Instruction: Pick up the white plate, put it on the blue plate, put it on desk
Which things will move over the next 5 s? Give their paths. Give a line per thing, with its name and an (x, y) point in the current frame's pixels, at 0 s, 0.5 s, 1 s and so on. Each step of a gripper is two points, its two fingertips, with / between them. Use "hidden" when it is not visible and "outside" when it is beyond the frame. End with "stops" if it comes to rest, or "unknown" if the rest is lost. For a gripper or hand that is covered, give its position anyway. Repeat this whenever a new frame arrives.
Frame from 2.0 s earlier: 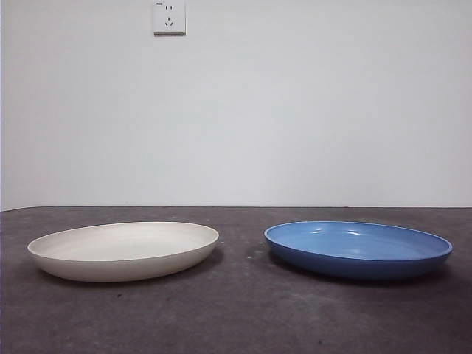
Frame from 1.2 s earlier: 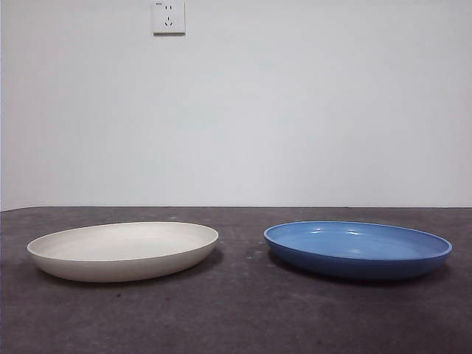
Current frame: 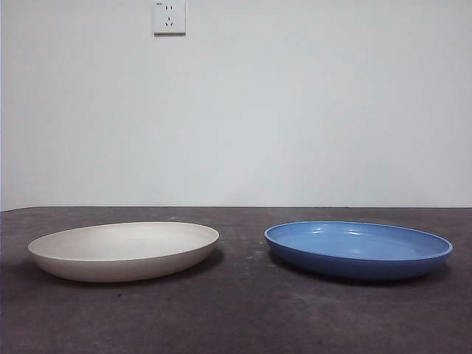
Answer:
left gripper: outside outside outside (1, 97)/(44, 71) (8, 176)/(75, 151) (22, 226)/(87, 207) (18, 245)/(82, 231) (15, 249)/(69, 239) (18, 252)/(55, 247) (31, 248)/(43, 249) (34, 246)/(43, 248)

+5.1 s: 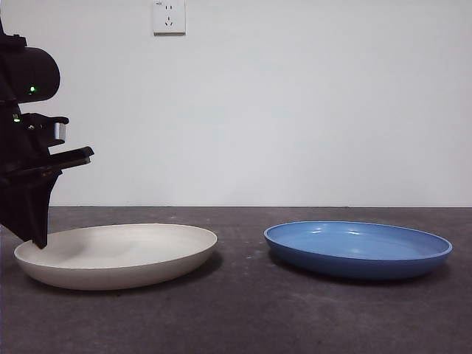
white plate: (116, 257) (154, 187) (235, 146) (311, 180) (352, 222) (355, 235) (355, 240) stops
left gripper: (34, 246)/(43, 248) (75, 169)/(82, 171) (154, 134)/(160, 136) (226, 168)/(232, 169) (262, 206)/(268, 206) (261, 219)/(277, 216) (224, 155)/(258, 142) (140, 50)/(173, 21) (82, 44)/(113, 10) (80, 22)/(107, 0) (80, 22)/(107, 0)

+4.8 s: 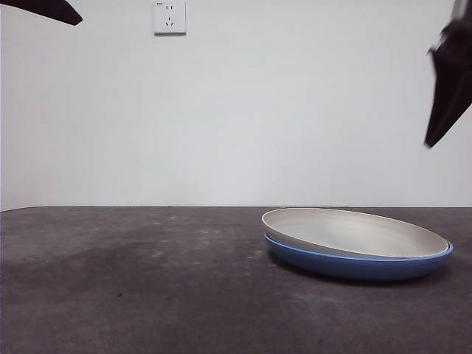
white plate: (355, 240) (355, 240) (354, 240) (353, 240) (353, 222) (338, 181) (297, 164) (258, 186) (244, 206) (244, 226) (248, 235)
blue plate: (358, 251) (358, 251) (357, 251) (357, 251) (357, 232) (342, 191) (300, 175) (261, 198) (246, 216) (247, 236) (251, 244)
right gripper: (428, 146)/(471, 167) (404, 211)/(466, 231) (412, 234)/(455, 241) (420, 247)/(444, 246) (426, 225)/(439, 224) (410, 181)/(423, 180) (370, 168)/(382, 167) (331, 192)/(343, 192) (312, 211)/(322, 211) (314, 230)/(324, 230) (306, 226)/(334, 239)

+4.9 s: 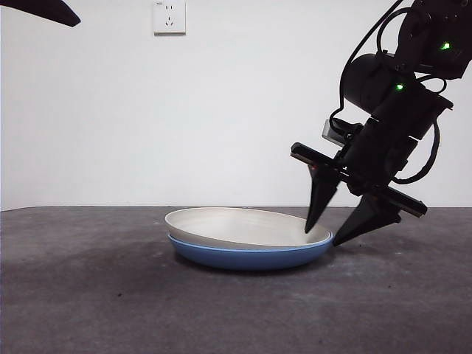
left gripper: (79, 23)/(107, 0) (76, 25)/(104, 0) (76, 25)/(104, 0) (76, 25)/(104, 0) (76, 24)/(104, 0) (79, 14)/(96, 0) (83, 3)/(88, 0) (83, 3)/(88, 0) outside outside outside
right gripper: (307, 232)/(334, 245) (300, 183)/(334, 200) (350, 90)/(386, 114) (389, 17)/(427, 47) outside outside outside outside outside outside outside

